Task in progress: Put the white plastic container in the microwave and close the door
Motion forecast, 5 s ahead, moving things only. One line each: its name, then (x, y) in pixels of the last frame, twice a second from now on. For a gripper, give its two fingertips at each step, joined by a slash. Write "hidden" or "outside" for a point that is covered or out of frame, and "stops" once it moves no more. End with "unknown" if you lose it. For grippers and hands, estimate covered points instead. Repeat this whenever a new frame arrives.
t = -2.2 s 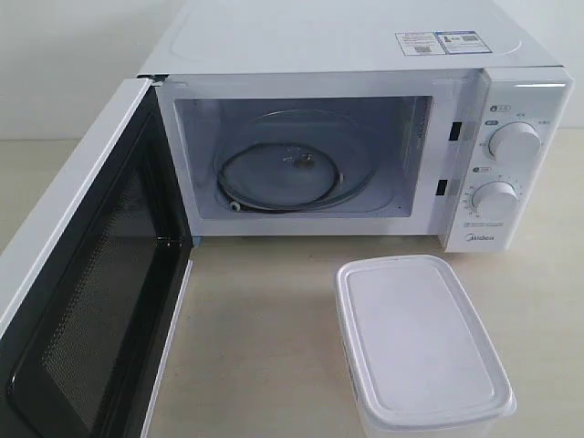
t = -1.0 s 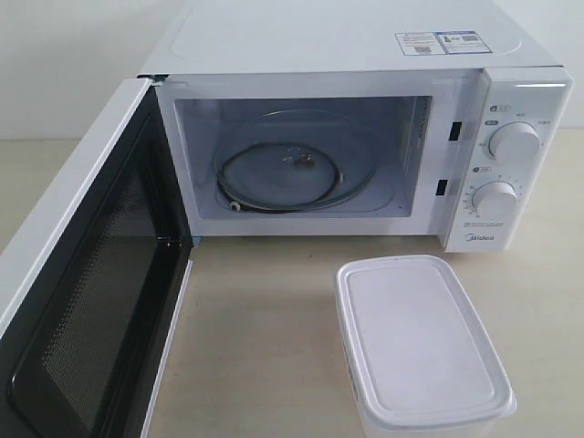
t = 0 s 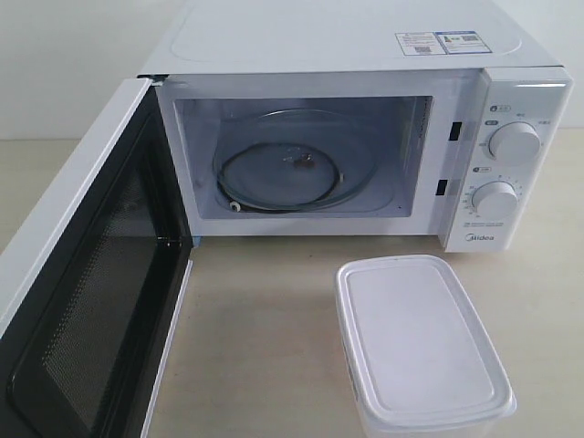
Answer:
white plastic container: (422, 351) (422, 351) (411, 353) (362, 358) (345, 360) (345, 360) (345, 360) (345, 360) (345, 360) (330, 347) (294, 313)
robot's right gripper: outside outside (536, 263)/(536, 263) (421, 351)/(421, 351) (445, 307)/(445, 307) (468, 324)/(468, 324) (439, 350)/(448, 356) (408, 352)/(432, 362) (394, 358)/(419, 373) (390, 352)/(413, 366) (396, 350)/(401, 354)

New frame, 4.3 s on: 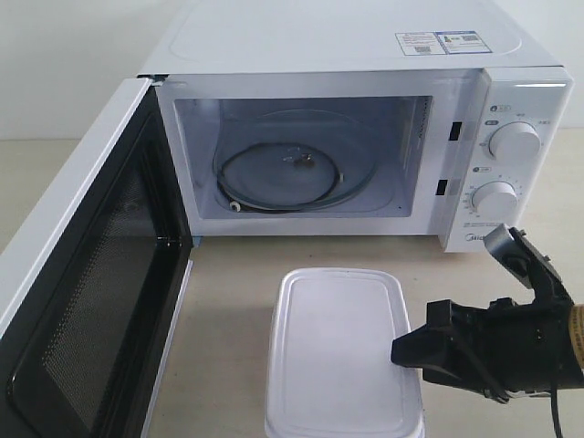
white plastic container: (345, 360) (308, 326) (272, 292) (266, 230) (288, 165) (281, 158) (277, 154) stops
robot's right gripper: (389, 351)/(421, 369) (401, 357)/(407, 361) (369, 305)/(374, 310) (344, 259)/(349, 265) (311, 158)/(313, 165) (305, 151)/(313, 171) (286, 199)/(286, 199) (258, 207)/(258, 207) (341, 278)/(341, 278) (357, 234)/(358, 234) outside

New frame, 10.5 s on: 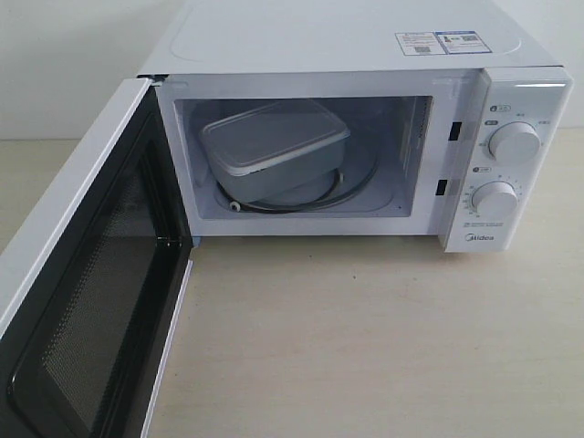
white microwave door: (93, 290) (93, 290) (170, 290) (307, 229) (321, 182) (313, 174) (313, 174) (313, 174) (313, 174) (313, 174) (311, 169)
robot's left gripper: outside outside (104, 215)/(106, 215) (259, 177)/(261, 177) (251, 158)/(253, 158) (131, 164)/(133, 165) (29, 220)/(32, 221) (28, 243)/(31, 243) (22, 238)/(25, 239) stops
robot's right gripper: outside outside outside outside outside outside outside outside (572, 6)/(573, 6) (393, 110)/(393, 110) (411, 117)/(411, 117)

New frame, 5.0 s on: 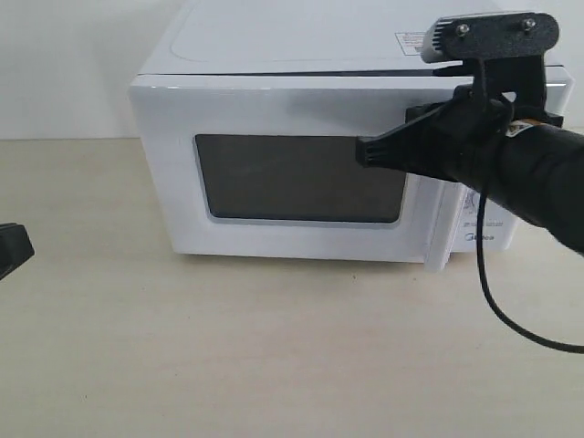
robot's right gripper: (411, 117)/(411, 117) (401, 113)/(401, 113) (435, 150)/(435, 150) outside outside outside outside outside outside stops

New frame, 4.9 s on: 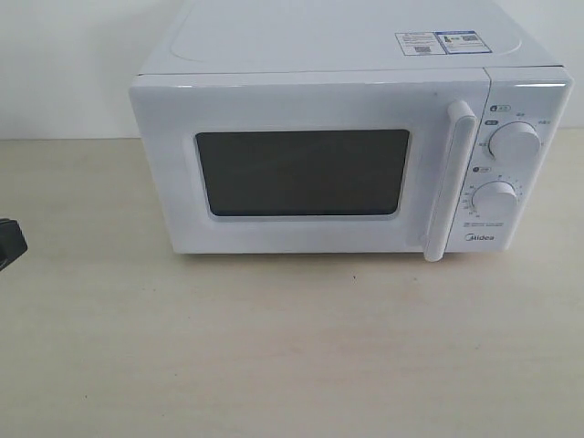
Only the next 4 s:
robot's left gripper: (14, 233)/(17, 233) outside outside outside outside outside outside outside outside

